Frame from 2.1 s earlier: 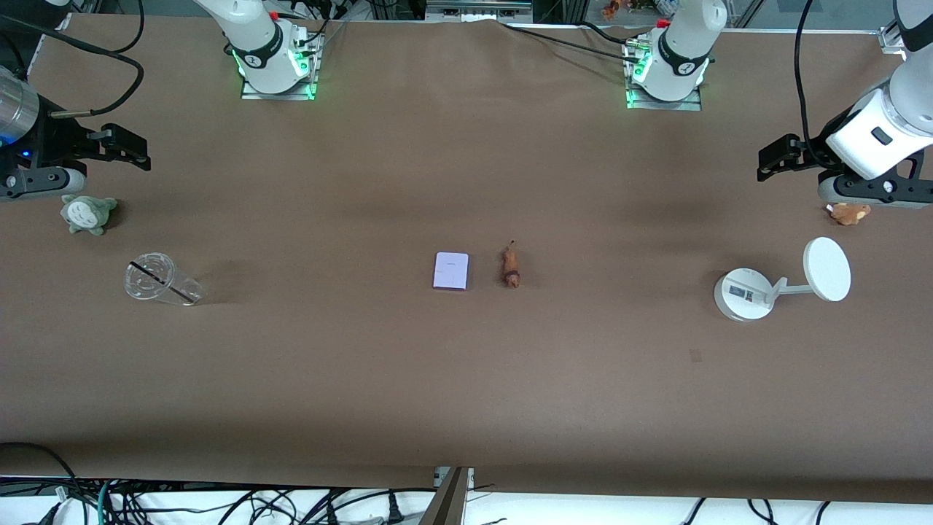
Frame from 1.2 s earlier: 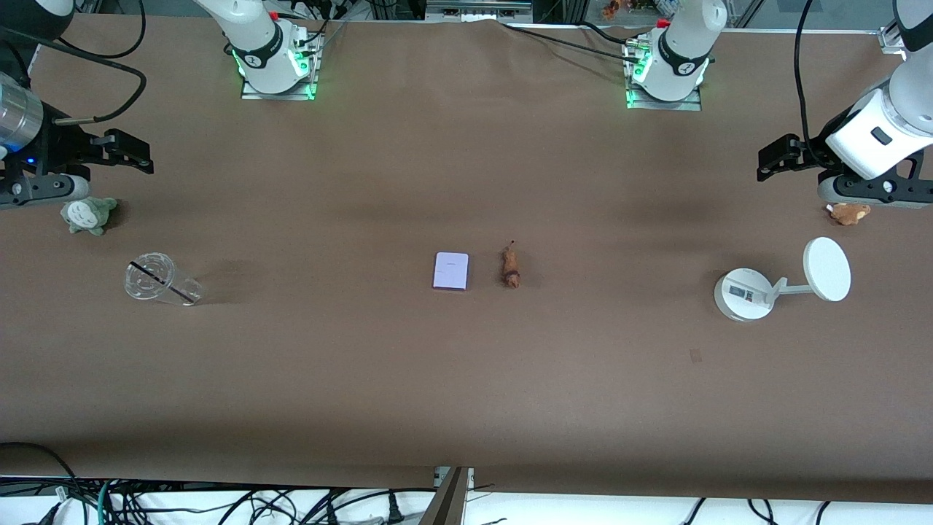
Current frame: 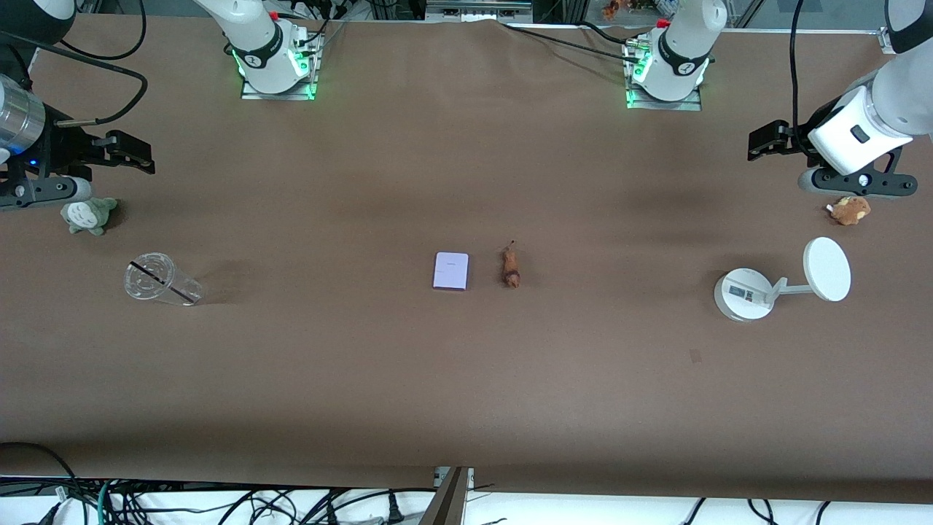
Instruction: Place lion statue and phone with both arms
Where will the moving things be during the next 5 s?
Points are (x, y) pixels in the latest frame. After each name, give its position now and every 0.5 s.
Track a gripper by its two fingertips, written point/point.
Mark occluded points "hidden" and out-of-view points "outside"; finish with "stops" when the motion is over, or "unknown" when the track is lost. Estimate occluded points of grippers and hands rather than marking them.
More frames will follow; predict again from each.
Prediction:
robot's left gripper: (752, 154)/(807, 160) (715, 178)/(766, 182) (587, 244)/(632, 240) (521, 269)/(562, 265) (493, 265)/(531, 263) (496, 269)/(526, 268) (507, 277)/(522, 276) (572, 267)/(589, 263) (666, 289)/(683, 286) (700, 295)/(718, 294) (680, 297)/(696, 297)
robot's right gripper: (93, 175)/(150, 169) (93, 175)/(150, 169) (94, 175)/(151, 169) (94, 175)/(151, 169) (94, 175)/(151, 169) (94, 175)/(151, 168) (100, 177)/(157, 169) (144, 175)/(199, 167) (250, 198)/(302, 195) (347, 236)/(393, 236) (401, 258)/(441, 258)

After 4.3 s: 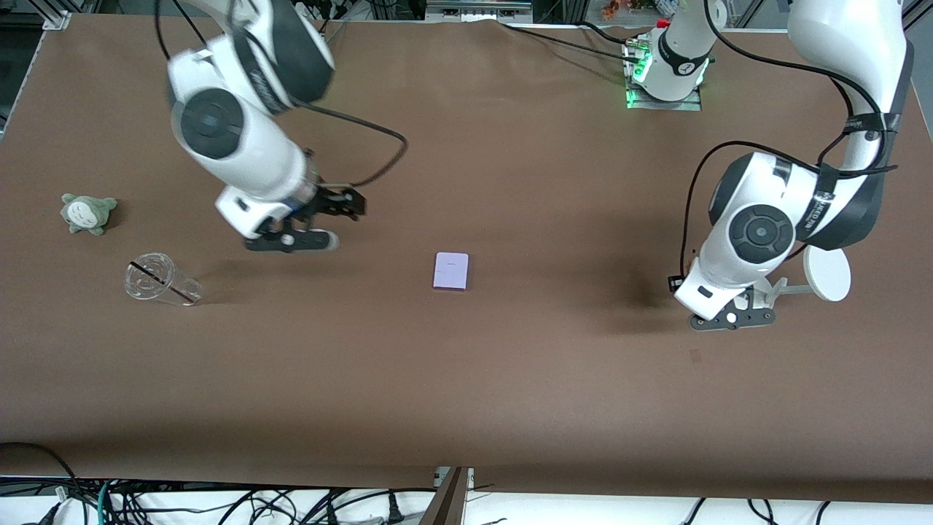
lavender folding phone: (452, 271) (452, 271) (452, 271) (452, 271) (452, 271) (452, 271) (424, 271) (332, 252) (240, 247) (232, 264) (229, 281)
robot's left gripper: (689, 291)/(708, 289) (690, 298)/(707, 297) (687, 297)/(702, 297) (679, 299)/(694, 300) (671, 297)/(708, 299) (708, 264)/(757, 264) (742, 225)/(798, 223) (794, 201)/(851, 205) (794, 201)/(856, 204) (786, 187)/(846, 189) (784, 179)/(843, 182)
robot's right gripper: (305, 218)/(354, 217) (384, 253)/(425, 253) (411, 265)/(451, 265) (426, 272)/(464, 271) (432, 275)/(469, 274) (435, 277)/(467, 276) (410, 276)/(446, 277) (313, 248)/(356, 252) (212, 247)/(256, 248) (215, 273)/(254, 272) (209, 285)/(245, 284)

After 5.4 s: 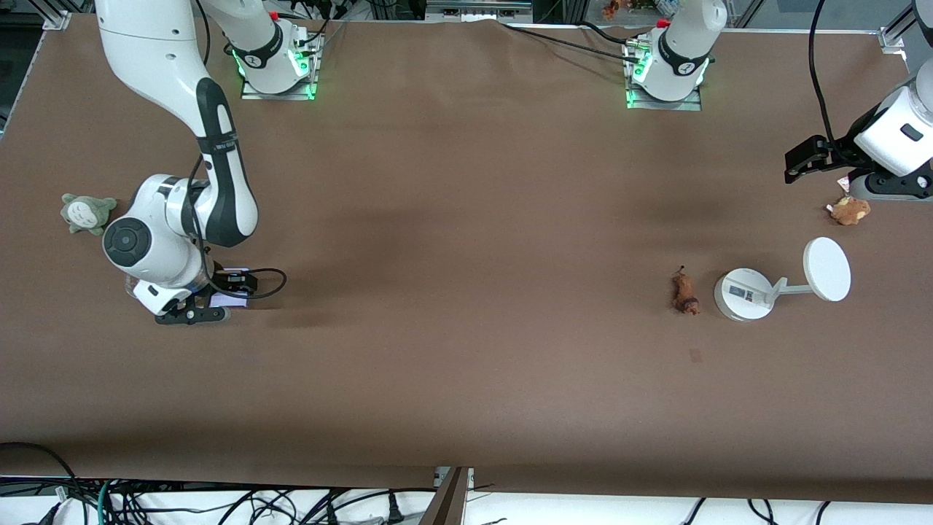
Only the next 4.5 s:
robot's right gripper: (213, 292)/(248, 291) (225, 299)/(258, 297) (224, 301)/(260, 298) (222, 292)/(260, 287) (167, 256)/(210, 249) (124, 203)/(179, 199) (123, 203)/(179, 198) (98, 191)/(155, 189) (75, 174)/(134, 172) (80, 155)/(137, 154)

